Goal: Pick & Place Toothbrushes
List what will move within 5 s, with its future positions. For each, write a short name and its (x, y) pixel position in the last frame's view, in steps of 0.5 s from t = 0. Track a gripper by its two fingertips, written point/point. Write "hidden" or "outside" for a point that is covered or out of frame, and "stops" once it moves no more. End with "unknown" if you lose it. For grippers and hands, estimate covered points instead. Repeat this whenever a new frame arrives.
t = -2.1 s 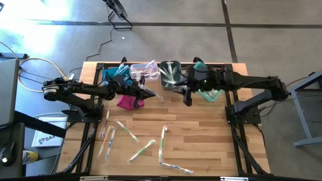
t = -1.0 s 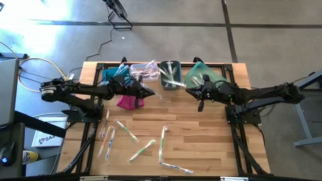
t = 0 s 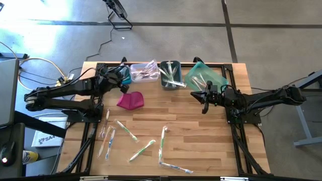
wrapped blue toothbrush: (122, 73) (117, 75) (114, 77) (113, 80) (113, 81) stops
robot's left gripper: (123, 74)/(123, 75) (116, 70)/(117, 70) (113, 68)/(114, 68) (114, 74)/(115, 75) (113, 78)/(113, 79) (112, 77)/(115, 79) (115, 73)/(121, 76) (122, 74)/(125, 75) (131, 82)/(132, 84) (140, 92)/(141, 93) (142, 96)/(142, 98)

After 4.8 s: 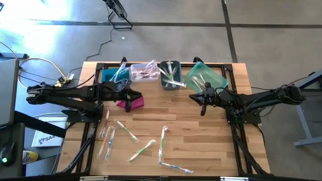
robot's left gripper: (142, 94)/(142, 96) (144, 102)/(144, 104) (148, 111)/(148, 113) (147, 118)/(147, 120) (147, 124)/(147, 126) (150, 131)/(150, 133) (144, 132)/(144, 134) (141, 135)/(141, 137) (140, 140)/(141, 142) (142, 141)/(145, 146) (143, 143)/(146, 148)

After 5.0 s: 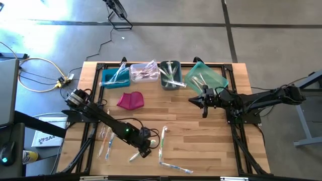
wrapped green toothbrush: (142, 150) (142, 150) (142, 150) (143, 152) (144, 151) (146, 139) (150, 135) (150, 131) (148, 117) (149, 104) (154, 94)
robot's left gripper: (143, 143)/(146, 148) (144, 146)/(147, 151) (144, 146)/(146, 150) (146, 149)/(146, 149) (148, 149)/(148, 149) (149, 137)/(149, 137) (152, 134)/(152, 134) (152, 130)/(152, 130) (151, 115)/(151, 115) (154, 104)/(154, 104) (157, 90)/(157, 90)

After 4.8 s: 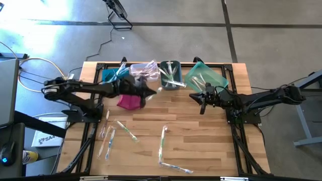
robot's right gripper: (189, 95)/(189, 95) (184, 95)/(184, 95) (178, 95)/(178, 95) (169, 96)/(169, 96) (168, 97)/(169, 94) (166, 97)/(168, 93) (162, 98)/(163, 93) (162, 99)/(164, 92) (159, 100)/(161, 93) (150, 100)/(152, 93) (151, 99)/(152, 94)

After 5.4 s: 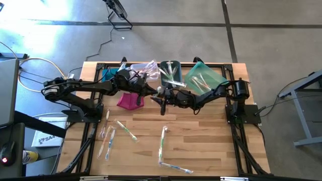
wrapped green toothbrush: (156, 94) (157, 94) (157, 95) (157, 95) (157, 95) (157, 95) (158, 91) (165, 79) (171, 71) (170, 72) (168, 73)
robot's left gripper: (158, 92)/(158, 92) (158, 92)/(158, 92) (158, 92)/(158, 92) (158, 91)/(157, 93) (158, 90)/(157, 94) (157, 91)/(157, 95) (145, 83)/(145, 87) (136, 88)/(136, 92) stops
robot's right gripper: (151, 98)/(152, 96) (152, 97)/(152, 96) (152, 97)/(152, 96) (152, 97)/(152, 97) (152, 97)/(152, 97) (152, 97)/(152, 96) (153, 93)/(153, 93) (163, 76)/(163, 76) (169, 70)/(169, 70) (168, 72)/(168, 72) (167, 73)/(168, 72)

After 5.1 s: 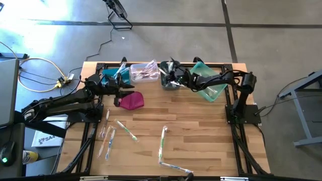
robot's right gripper: (167, 72)/(169, 72) (171, 65)/(174, 64) (166, 68)/(169, 66) (160, 85)/(161, 83) (157, 96)/(157, 93) (153, 101)/(153, 97) (150, 114)/(149, 110) (159, 126)/(157, 123) (161, 132)/(158, 127) (166, 138)/(162, 133) (165, 137)/(162, 133)

